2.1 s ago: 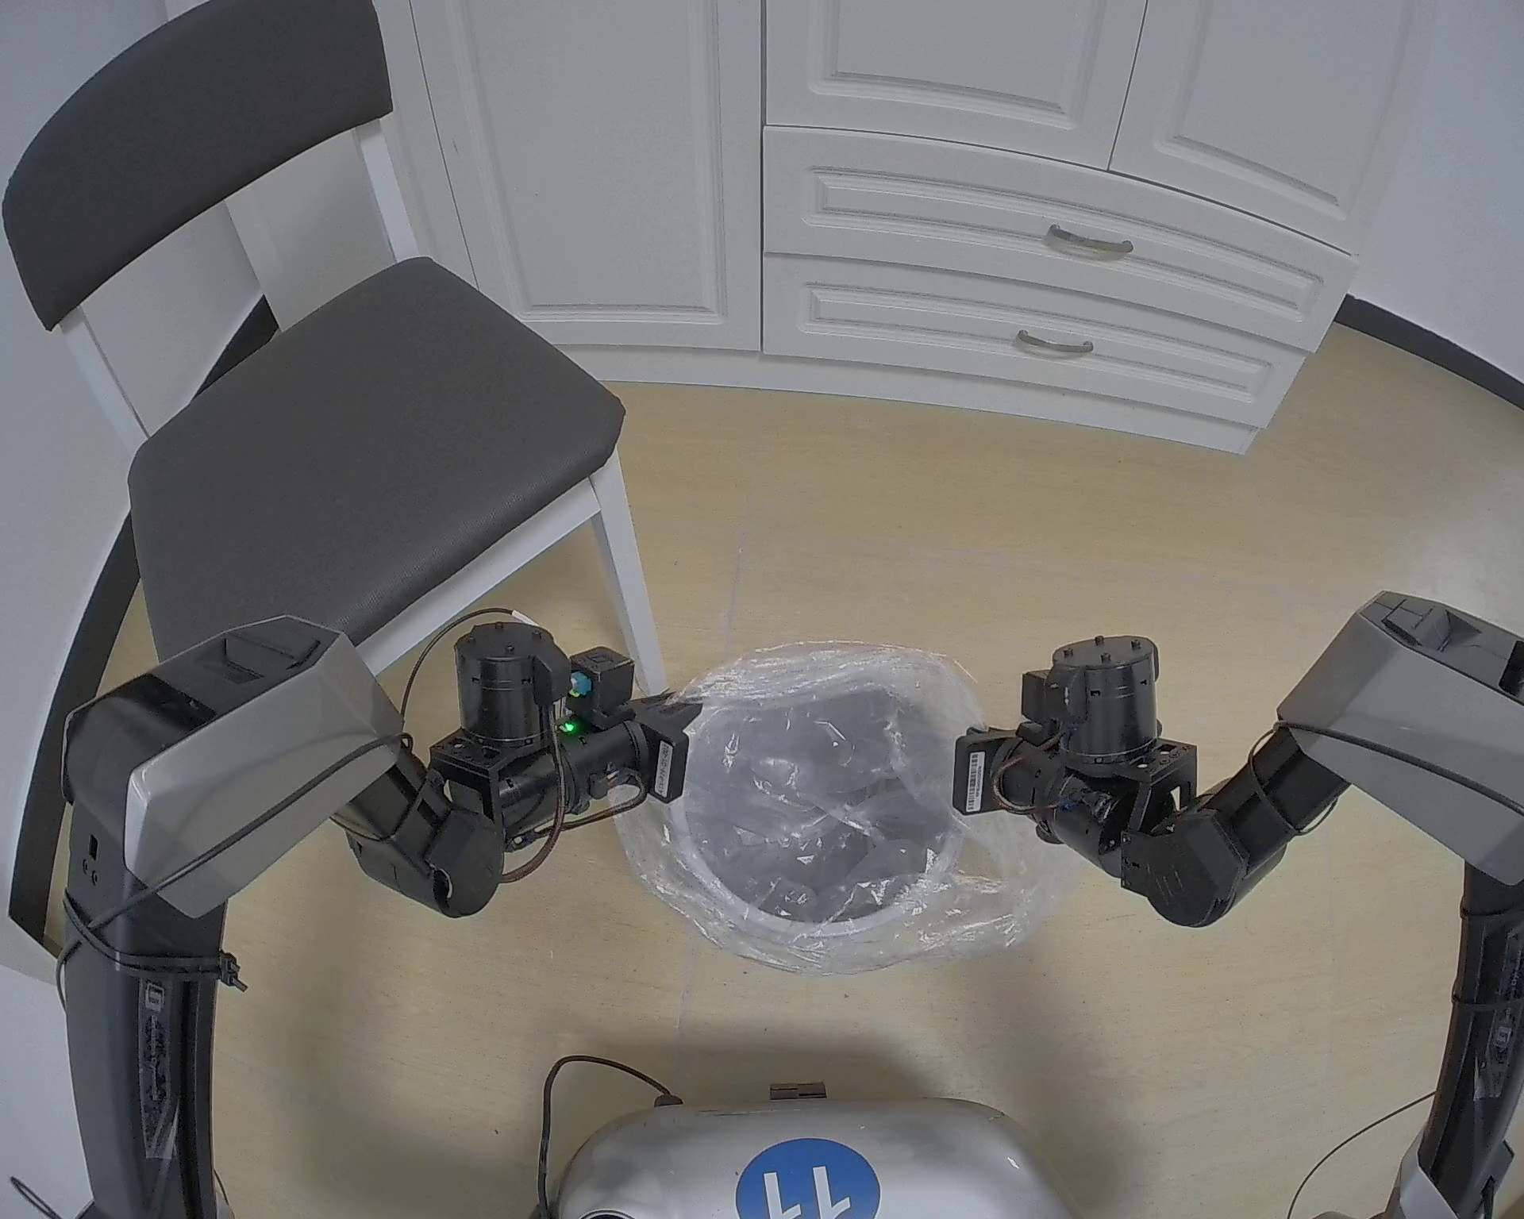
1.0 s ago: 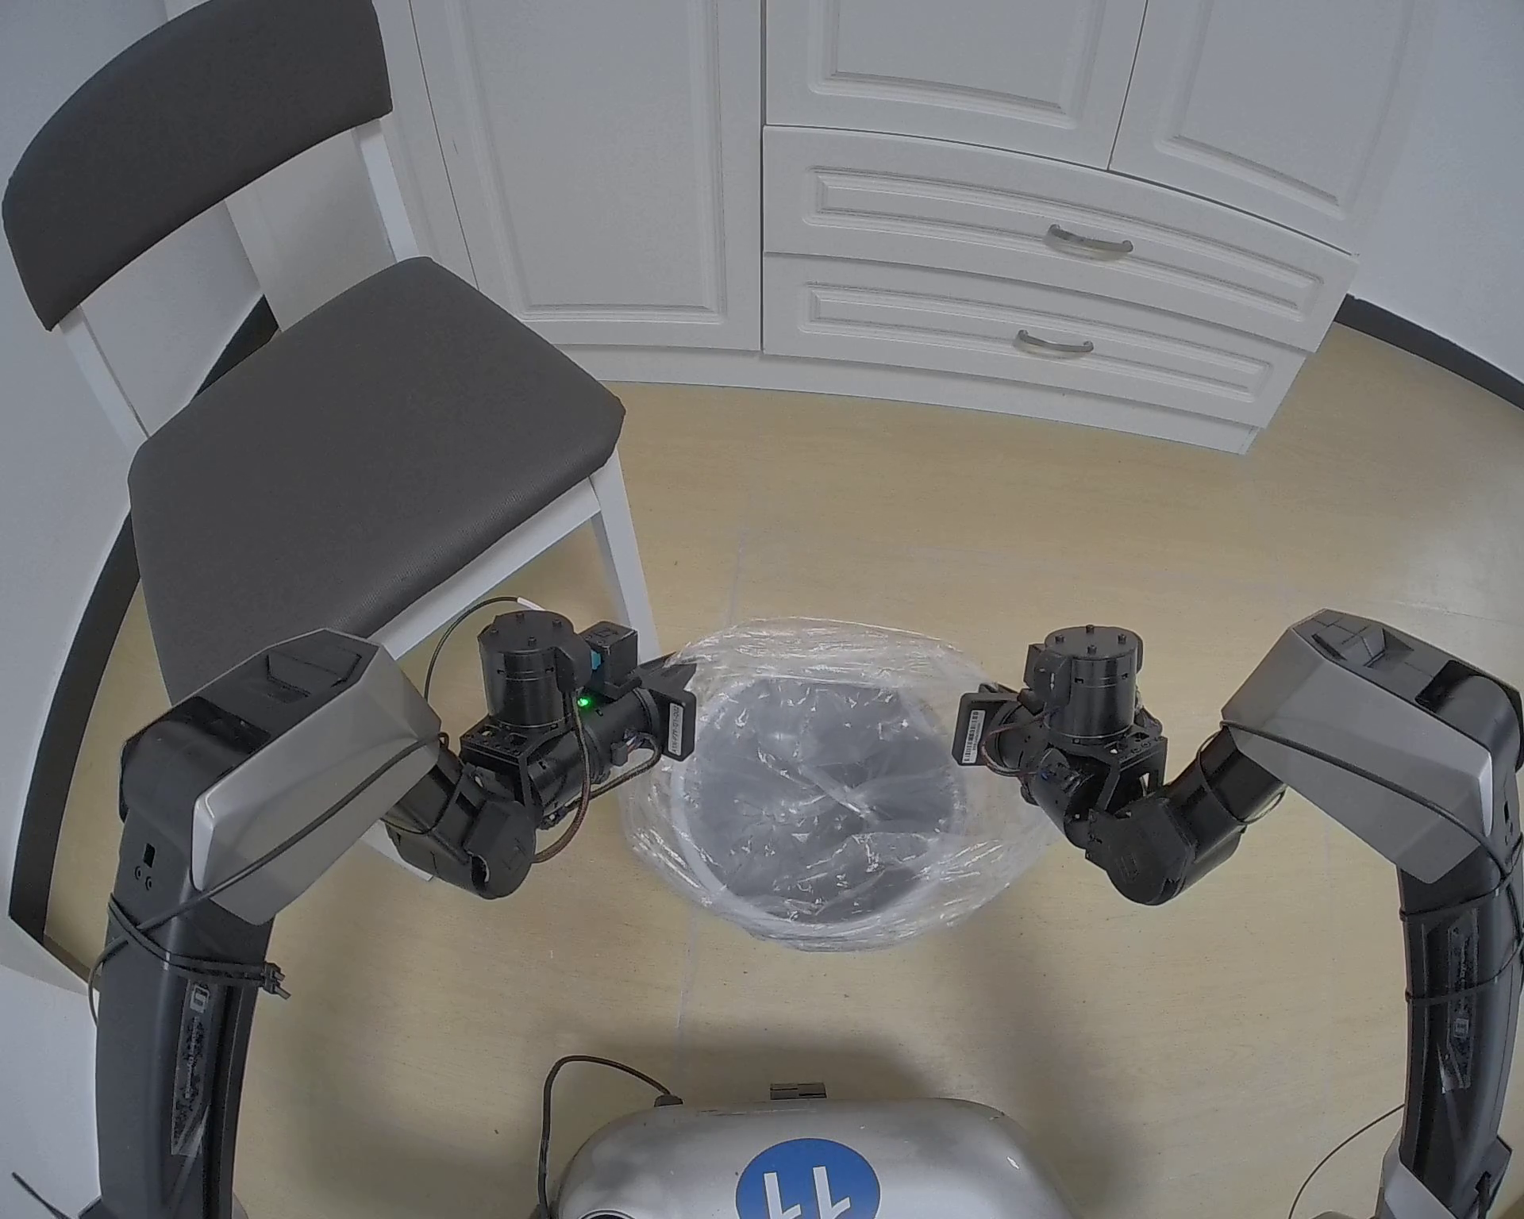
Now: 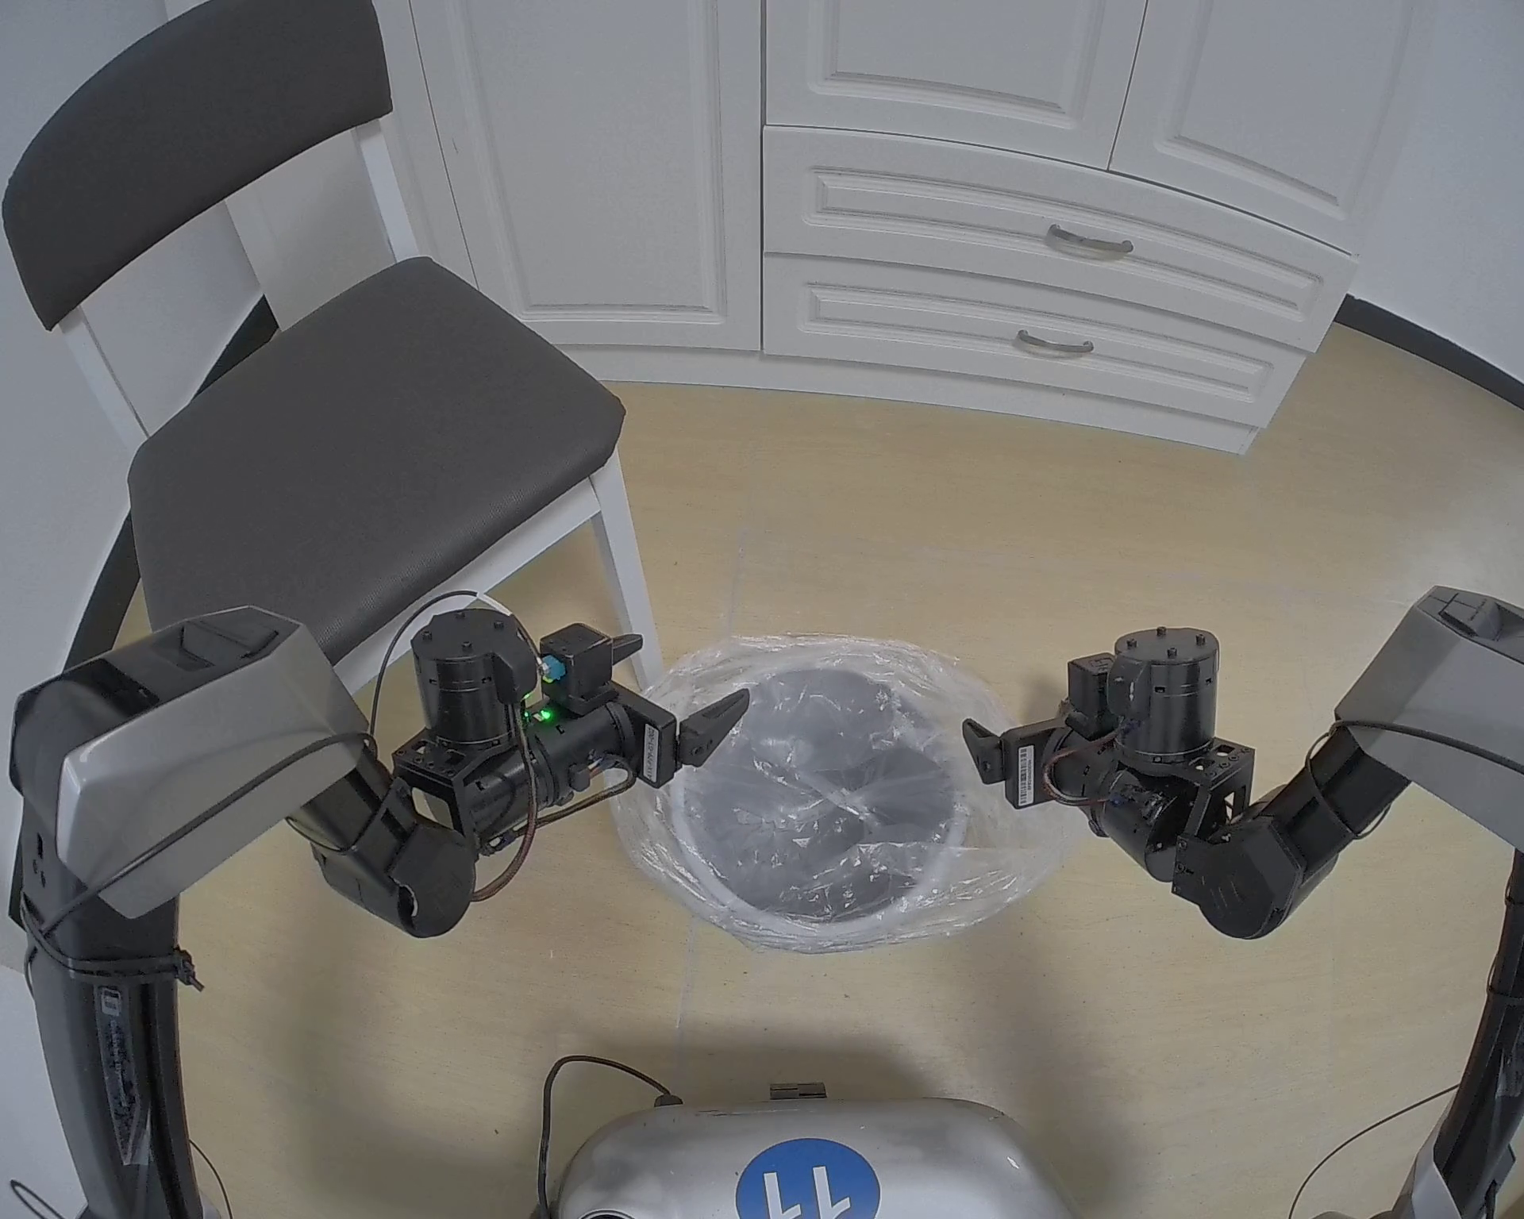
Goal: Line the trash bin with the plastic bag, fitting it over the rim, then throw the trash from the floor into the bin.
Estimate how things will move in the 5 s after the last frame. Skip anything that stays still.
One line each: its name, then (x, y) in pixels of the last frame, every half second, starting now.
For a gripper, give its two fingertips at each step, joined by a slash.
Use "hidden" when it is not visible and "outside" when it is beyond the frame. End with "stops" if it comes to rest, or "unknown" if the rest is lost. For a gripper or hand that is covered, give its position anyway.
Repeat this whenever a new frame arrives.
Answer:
robot's left gripper: (636, 645)/(738, 697) (595, 699)/(701, 736) (591, 658)/(699, 674) (588, 646)/(692, 657) (590, 670)/(690, 681) (569, 673)/(672, 688) (571, 699)/(673, 736) (572, 723)/(672, 766) (560, 739)/(658, 787) (570, 771)/(663, 821) (581, 780)/(672, 820)
robot's right gripper: (975, 725)/(1088, 698) (985, 740)/(1097, 710) (982, 743)/(1086, 728) (972, 733)/(1075, 724) (984, 743)/(1083, 736) (986, 763)/(1090, 745) (1007, 823)/(1109, 776) (993, 854)/(1096, 791) (978, 926)/(1073, 853) (964, 947)/(1054, 880) (977, 930)/(1065, 871)

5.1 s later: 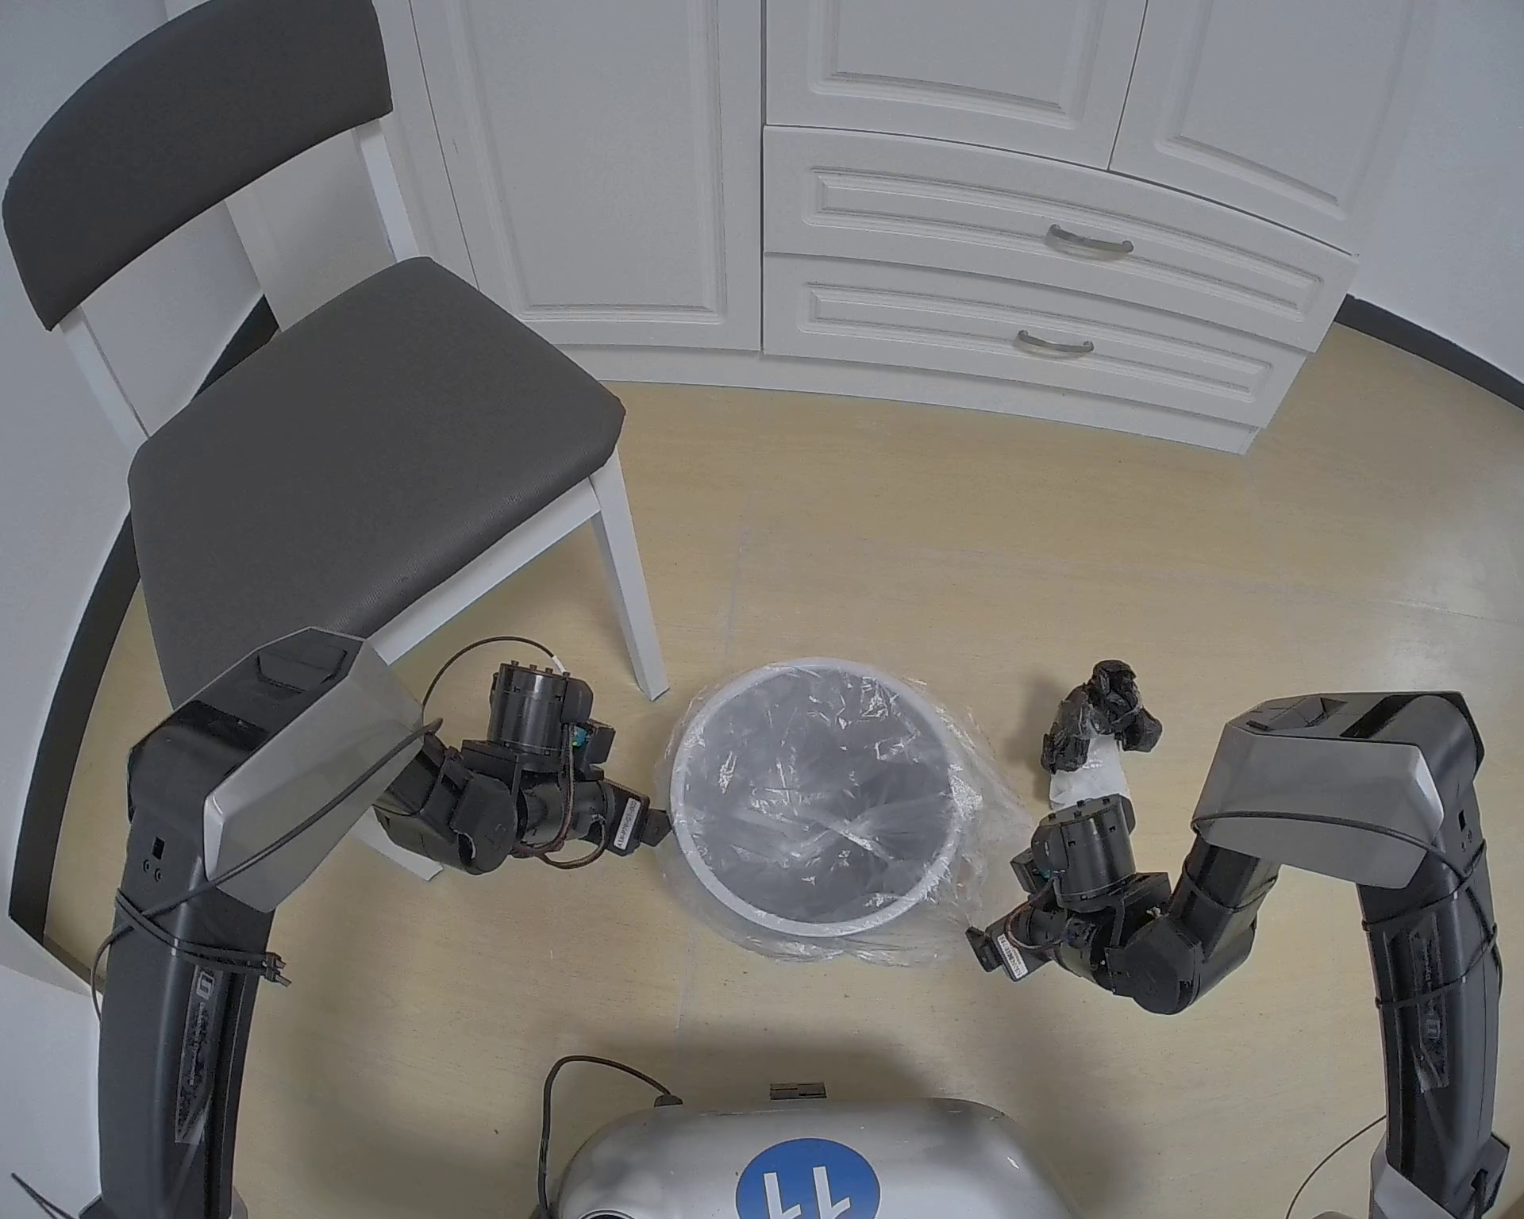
robot's left gripper: (578, 778)/(668, 818) (566, 771)/(656, 809) (548, 746)/(641, 792) (535, 711)/(629, 761) (524, 693)/(619, 742) (525, 693)/(620, 742) (527, 695)/(622, 745) (532, 697)/(626, 747) (566, 736)/(655, 781) (603, 717)/(692, 746) (565, 782)/(658, 812)
robot's right gripper: (978, 930)/(1066, 873) (986, 926)/(1076, 874) (997, 900)/(1092, 824) (965, 829)/(1067, 790) (973, 786)/(1075, 761) (972, 805)/(1068, 784) (952, 831)/(1047, 814) (974, 835)/(1077, 792) (978, 805)/(1083, 763) (997, 745)/(1107, 708) (1053, 696)/(1166, 663)

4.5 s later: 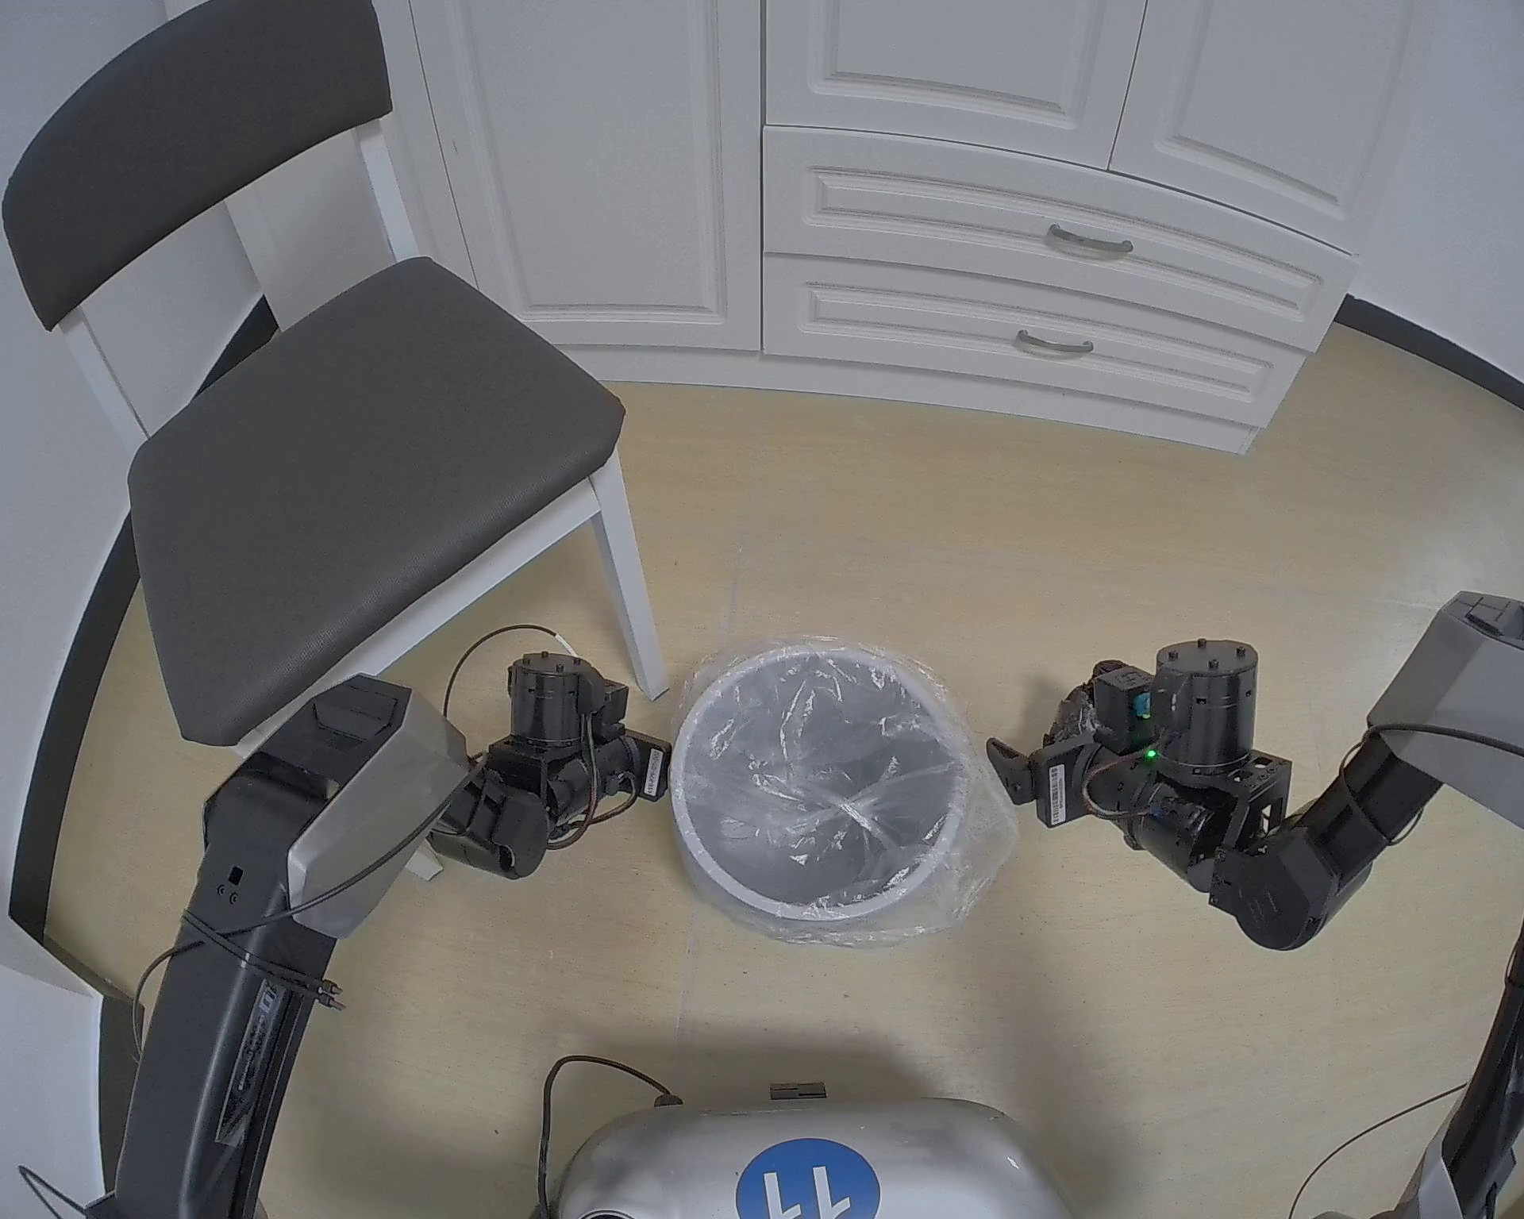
robot's left gripper: (603, 717)/(692, 746) (565, 782)/(658, 812) (571, 711)/(689, 763) (727, 642)/(848, 700) (766, 692)/(872, 745) (766, 703)/(866, 752) (769, 738)/(863, 786) (775, 715)/(874, 759) (738, 716)/(840, 767) (751, 740)/(841, 795) (749, 772)/(836, 827)
robot's right gripper: (997, 745)/(1107, 708) (1053, 696)/(1166, 663) (1182, 657)/(1291, 633) (1251, 626)/(1359, 601) (1274, 616)/(1380, 592) (1274, 619)/(1378, 594) (1269, 627)/(1373, 602) (1269, 629)/(1373, 604) (1278, 621)/(1382, 596) (1271, 630)/(1376, 602) (1270, 634)/(1375, 605)

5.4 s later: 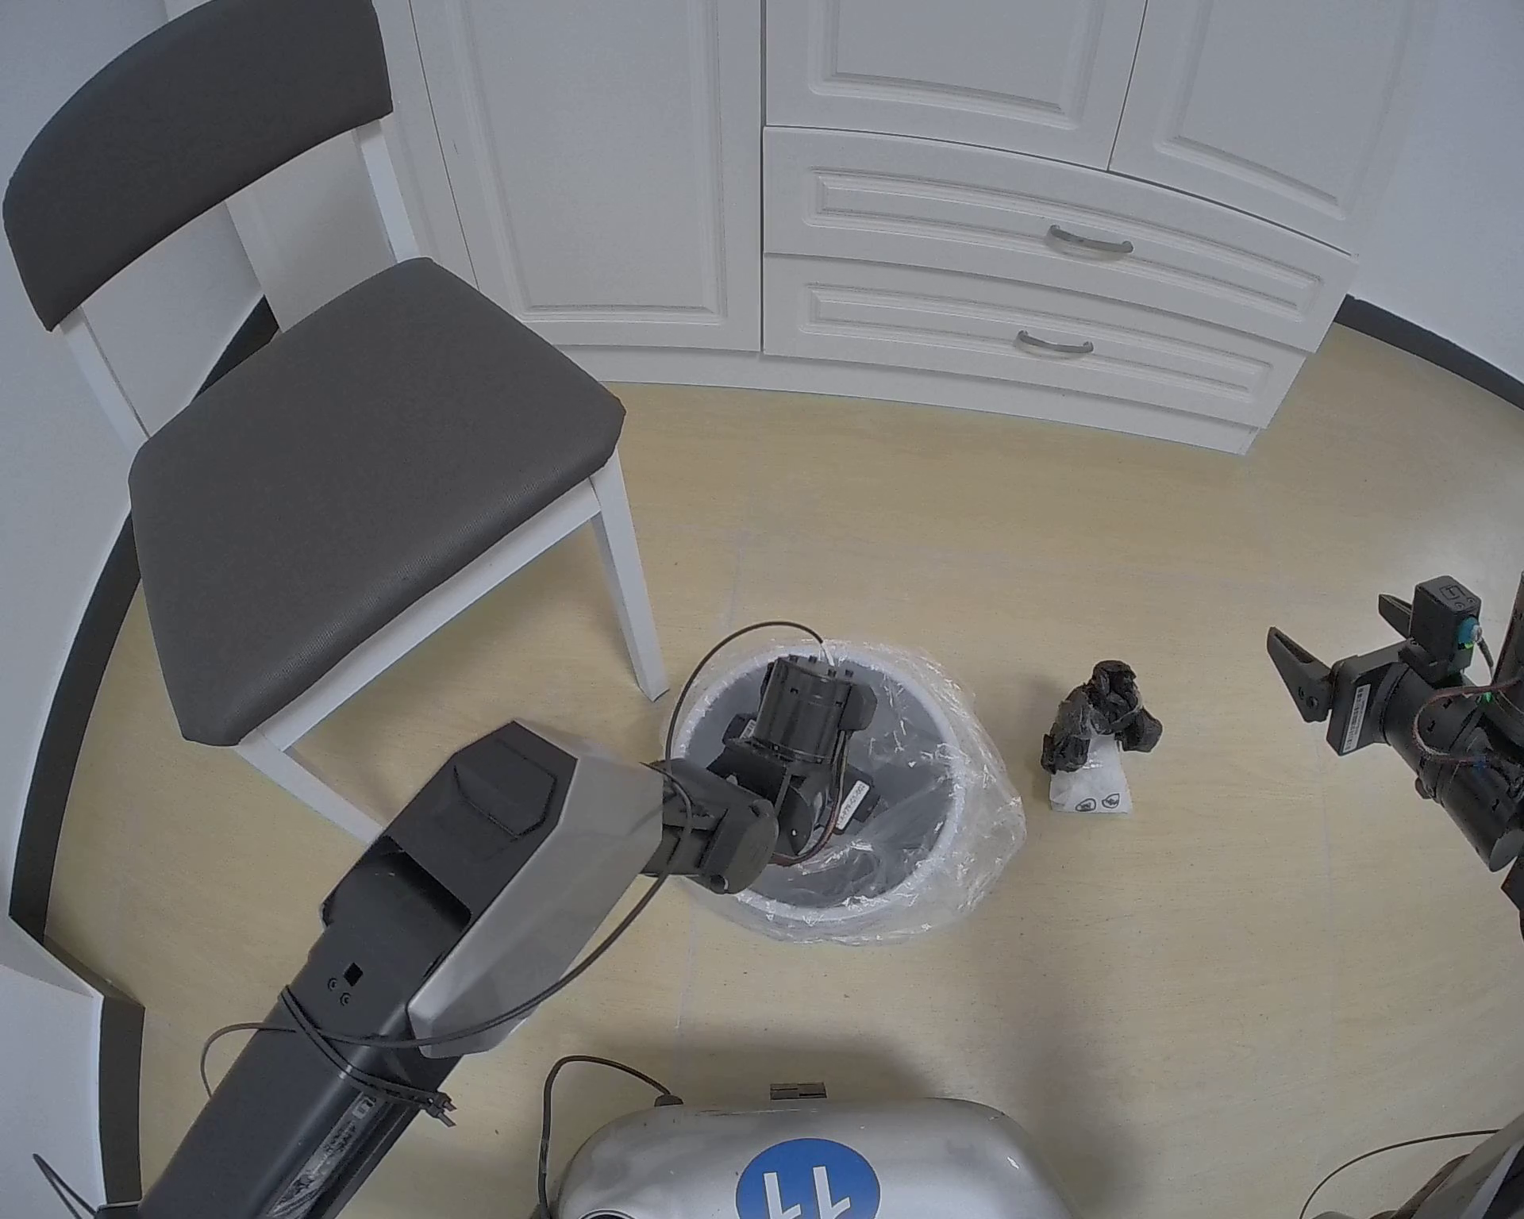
robot's left gripper: (761, 727)/(855, 780) (743, 715)/(852, 775) (623, 740)/(749, 794) (490, 794)/(610, 838) (516, 792)/(620, 827) (556, 738)/(651, 767) (586, 733)/(678, 761) (548, 775)/(642, 804) (519, 790)/(626, 828) (472, 852)/(598, 904) (453, 808)/(590, 872)
robot's right gripper: (1277, 635)/(1382, 604) (1312, 641)/(1414, 604) (1328, 644)/(1429, 600) (1311, 668)/(1413, 619) (1294, 686)/(1396, 636) (1289, 695)/(1392, 641) (1292, 692)/(1394, 638) (1302, 685)/(1404, 632) (1330, 669)/(1432, 617) (1328, 733)/(1431, 674) (1313, 771)/(1418, 706)

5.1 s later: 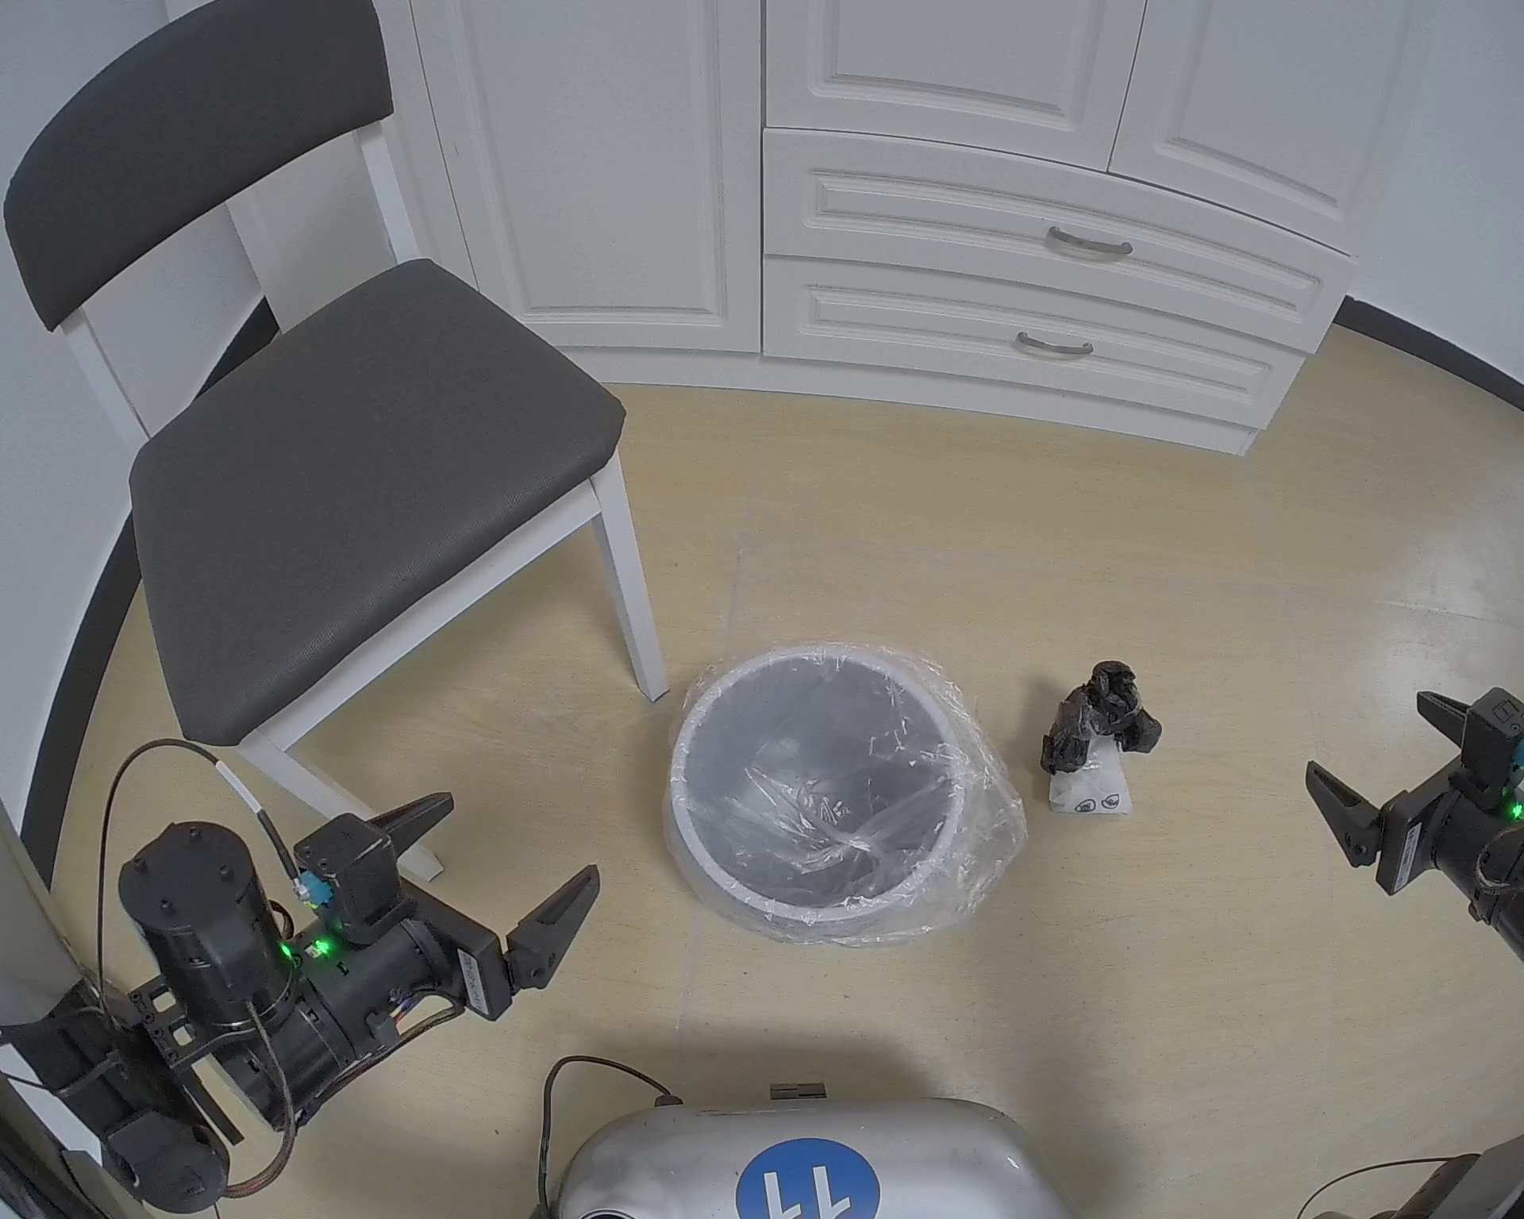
robot's left gripper: (447, 807)/(587, 875) (422, 780)/(575, 853) (396, 758)/(543, 813) (314, 704)/(455, 750) (283, 670)/(424, 717) stops
robot's right gripper: (1317, 768)/(1421, 702) (1315, 748)/(1419, 683) (1161, 757)/(1272, 721) (1019, 759)/(1129, 758) (1000, 763)/(1100, 775) (978, 803)/(1074, 816) (952, 836)/(1046, 850) (950, 851)/(1045, 859) (995, 752)/(1094, 767) (979, 776)/(1074, 791) (982, 778)/(1078, 793)

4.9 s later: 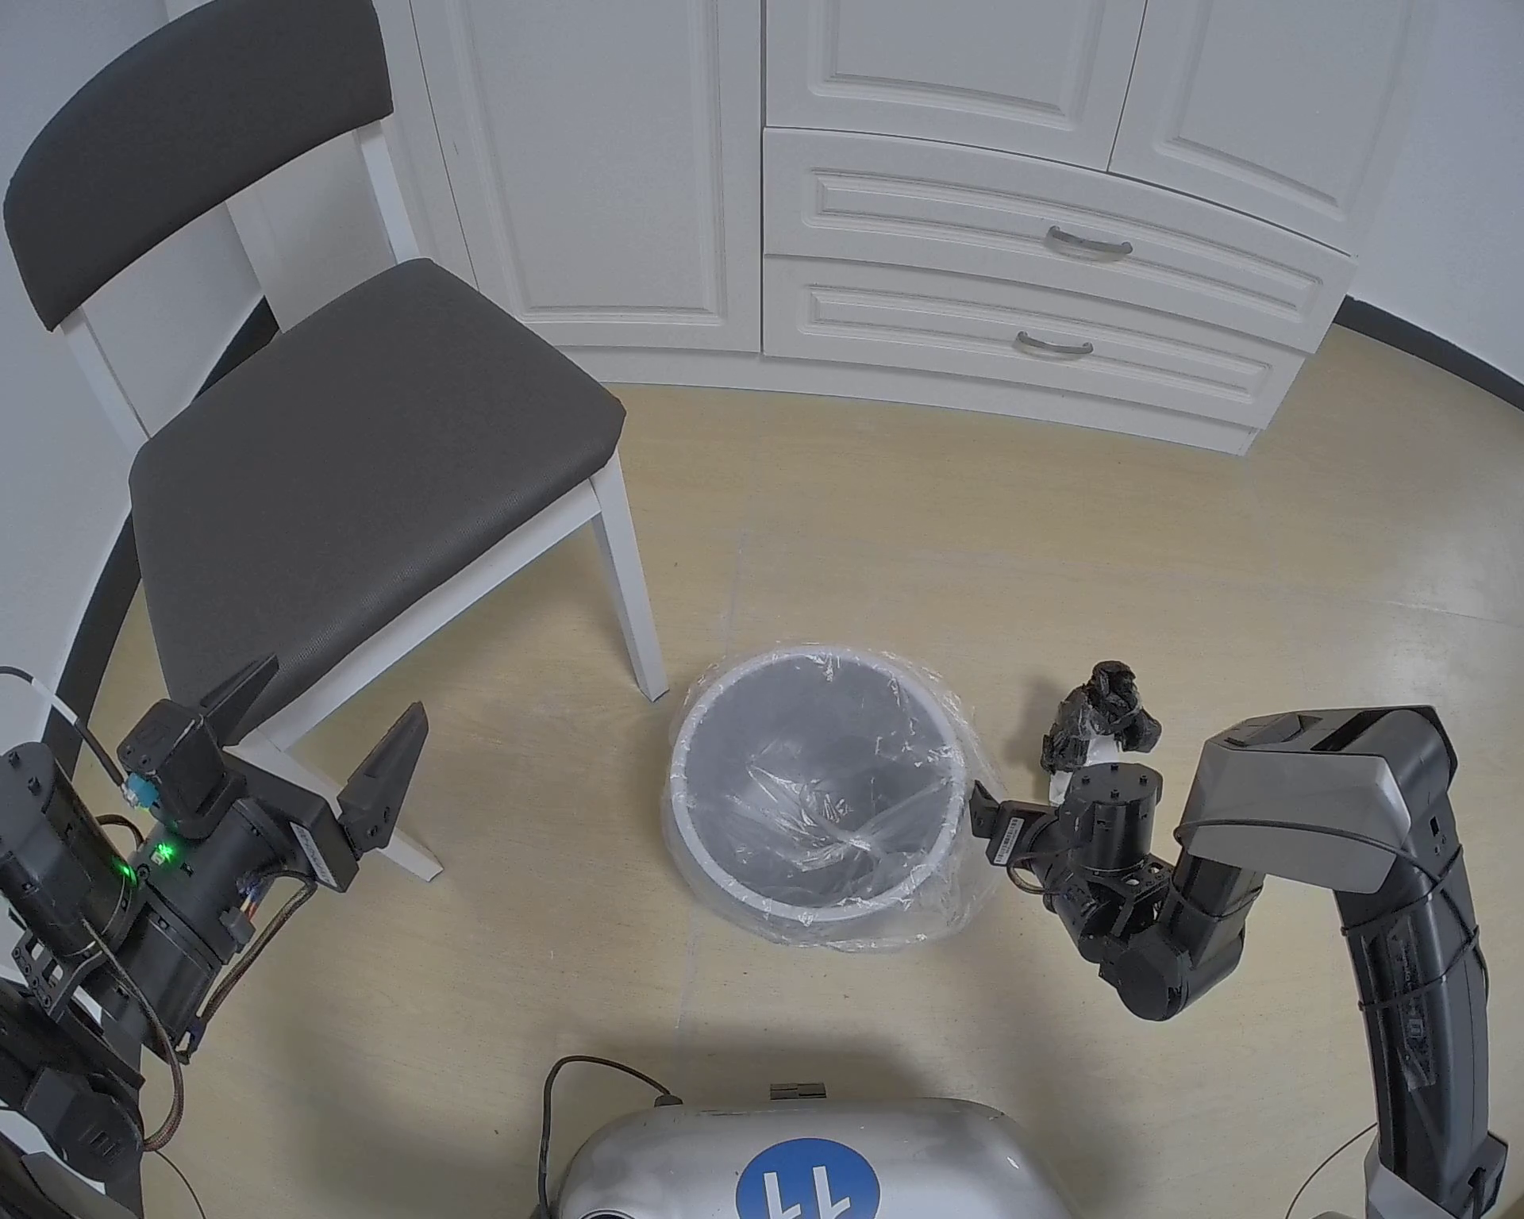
crumpled black and white trash: (1098, 738) (1098, 738) (1098, 738) (1098, 738) (1098, 738) (1098, 738) (1103, 736) (1111, 734) (1118, 731) (1131, 634) (1145, 512)
robot's left gripper: (272, 666)/(414, 713) (263, 656)/(407, 709) (229, 627)/(378, 685) (197, 655)/(337, 704) (182, 686)/(315, 724) (162, 675)/(295, 718) (155, 671)/(287, 717) (155, 671)/(287, 717) (153, 667)/(285, 712) (146, 661)/(278, 708) (138, 645)/(272, 697)
robot's right gripper: (980, 786)/(1074, 801) (1023, 768)/(1131, 761) (1112, 778)/(1220, 723) (1284, 552)/(1381, 537) (1222, 567)/(1321, 562) (1113, 652)/(1205, 661) (1084, 708)/(1165, 719) (1059, 715)/(1129, 746) (1102, 734)/(1107, 737) (1139, 617)/(1145, 620) (1139, 512)/(1146, 514)

